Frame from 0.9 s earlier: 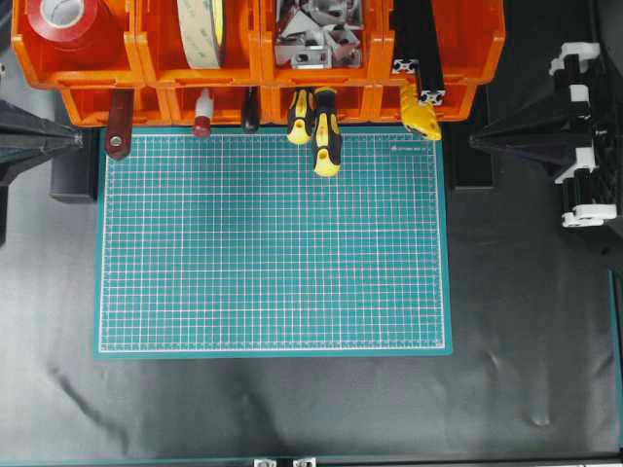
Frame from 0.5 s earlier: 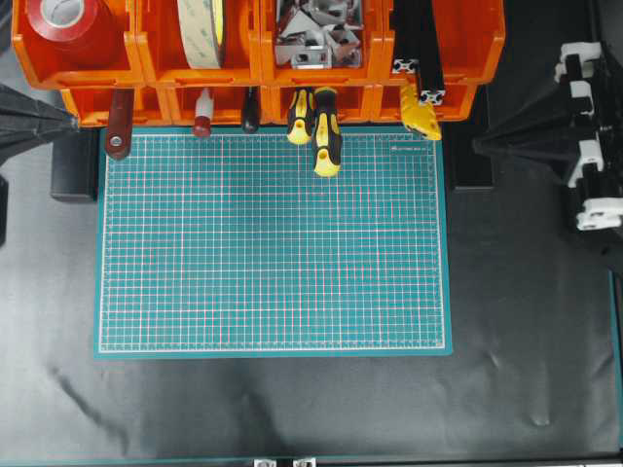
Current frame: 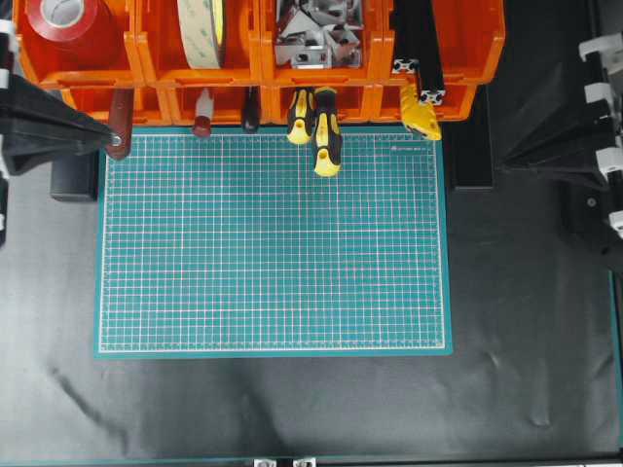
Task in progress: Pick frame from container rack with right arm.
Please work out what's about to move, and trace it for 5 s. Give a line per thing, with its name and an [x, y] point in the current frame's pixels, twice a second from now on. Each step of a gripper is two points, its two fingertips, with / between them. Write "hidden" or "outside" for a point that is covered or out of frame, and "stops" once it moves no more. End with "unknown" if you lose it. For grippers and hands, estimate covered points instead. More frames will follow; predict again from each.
black aluminum extrusion frame: [427, 45] [427, 45] [427, 45] [427, 45] [427, 45] [427, 45] [427, 45] [427, 44] [416, 81] [388, 181] [360, 280]
robot's left gripper: [113, 118]/[112, 126] [127, 143]/[126, 152] [120, 155]/[119, 163] [124, 166]/[123, 174] [124, 168]/[122, 176] [122, 167]/[121, 175] [119, 166]/[118, 174] [117, 165]/[115, 173] [114, 164]/[113, 173] [98, 157]/[97, 166] [97, 157]/[95, 166]
robot's right gripper: [508, 171]/[506, 160] [496, 179]/[494, 167] [480, 153]/[483, 144] [480, 178]/[487, 153] [452, 162]/[474, 118] [423, 125]/[440, 78] [416, 105]/[429, 56] [420, 93]/[428, 57] [434, 94]/[439, 75] [437, 196]/[447, 180] [387, 339]/[382, 331]

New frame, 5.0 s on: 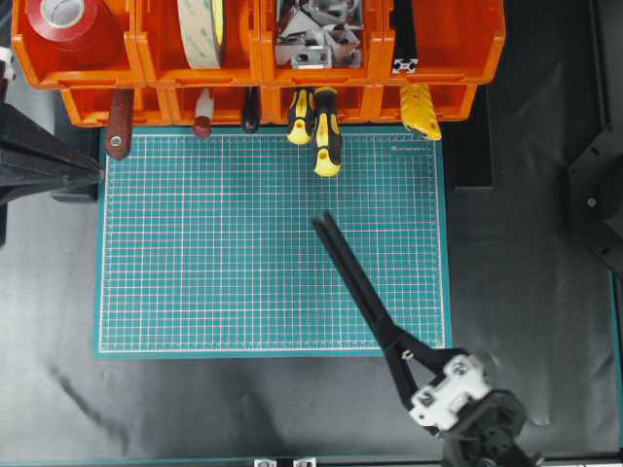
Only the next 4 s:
black aluminum extrusion frame: [359, 282] [326, 273] [294, 265] [285, 267] [283, 267] [286, 267] [306, 258] [312, 260] [315, 261]
robot's left gripper: [97, 157]/[96, 166] [100, 159]/[99, 168] [100, 158]/[99, 167] [108, 159]/[107, 168] [112, 162]/[110, 170] [112, 161]/[111, 170] [113, 163]/[112, 172] [110, 163]/[109, 172] [104, 164]/[102, 172]
robot's right gripper: [388, 339]/[382, 332] [346, 321]/[332, 313] [311, 291]/[296, 280] [303, 291]/[287, 280] [293, 290]/[278, 279] [294, 288]/[278, 276] [325, 283]/[290, 247] [328, 298]/[298, 255] [338, 308]/[327, 253]

